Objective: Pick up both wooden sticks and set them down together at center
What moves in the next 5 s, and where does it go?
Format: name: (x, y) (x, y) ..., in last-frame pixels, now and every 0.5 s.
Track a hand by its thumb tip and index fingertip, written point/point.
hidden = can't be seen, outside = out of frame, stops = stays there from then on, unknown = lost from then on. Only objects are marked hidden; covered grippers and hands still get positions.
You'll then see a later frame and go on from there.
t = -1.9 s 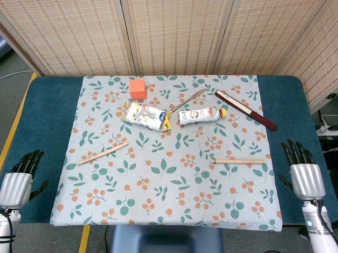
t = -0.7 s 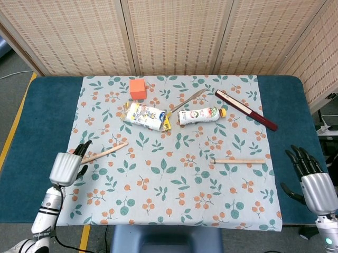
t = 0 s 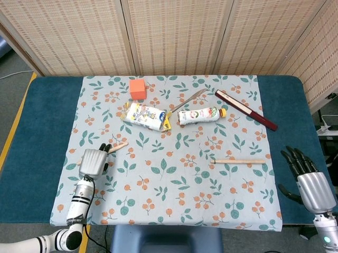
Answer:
plain wooden stick: (102, 153) (102, 153) (102, 153) (102, 153) (102, 153) (102, 155) (98, 152) (84, 145) (71, 142) (67, 141) (64, 142)
left robot hand: (107, 163)/(110, 144) (110, 165)/(114, 147) (108, 163)/(110, 148) (108, 161)/(110, 146) (105, 158)/(106, 143) (103, 158)/(103, 146) (99, 155)/(99, 143) (85, 149)/(84, 137) (73, 145)/(71, 133) (69, 145)/(66, 133) (66, 146)/(64, 134)
right robot hand: (279, 184)/(281, 151) (277, 186)/(278, 152) (276, 187)/(277, 153) (275, 187)/(275, 153) (274, 187)/(274, 153) (274, 188)/(274, 154) (275, 185)/(275, 151) (270, 174)/(268, 149) (258, 166)/(254, 150) (248, 167)/(246, 154) (244, 165)/(241, 155)

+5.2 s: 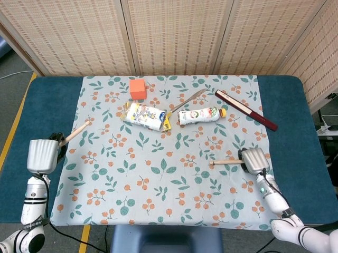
plain wooden stick: (63, 143) (63, 144) (60, 144) (75, 141) (107, 145) (122, 150) (125, 154) (127, 155) (127, 155) (132, 158) (116, 152)
wooden stick with black ring: (237, 162) (237, 163) (239, 160) (223, 156) (196, 146) (180, 147) (176, 146) (172, 149) (170, 152) (164, 152) (186, 148)
left robot hand: (66, 146)/(63, 134) (66, 147)/(63, 135) (63, 147)/(60, 135) (79, 143)/(77, 132) (111, 147)/(109, 136) (124, 153)/(123, 141) (128, 156)/(127, 145) (130, 158)/(129, 146) (130, 158)/(130, 147) (134, 163)/(133, 151) (116, 155)/(117, 145)
right robot hand: (242, 165)/(239, 155) (243, 166)/(240, 156) (243, 164)/(241, 154) (227, 159)/(225, 150) (202, 148)/(200, 139) (185, 150)/(183, 141) (181, 148)/(179, 140) (177, 151)/(175, 143) (175, 154)/(173, 146) (169, 154)/(167, 146) (193, 151)/(191, 142)

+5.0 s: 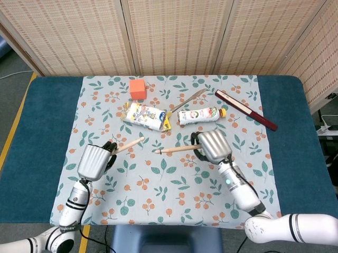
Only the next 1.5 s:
plain wooden stick: (115, 152) (106, 157) (111, 163) (112, 163)
wooden stick with black ring: (188, 148) (214, 144) (217, 146) (215, 143)
left robot hand: (115, 155)/(116, 144) (104, 160)/(107, 150) (106, 168)/(113, 156) (106, 170)/(115, 155)
right robot hand: (195, 150)/(192, 142) (220, 147)/(218, 139) (225, 150)/(222, 138) (226, 150)/(221, 131)

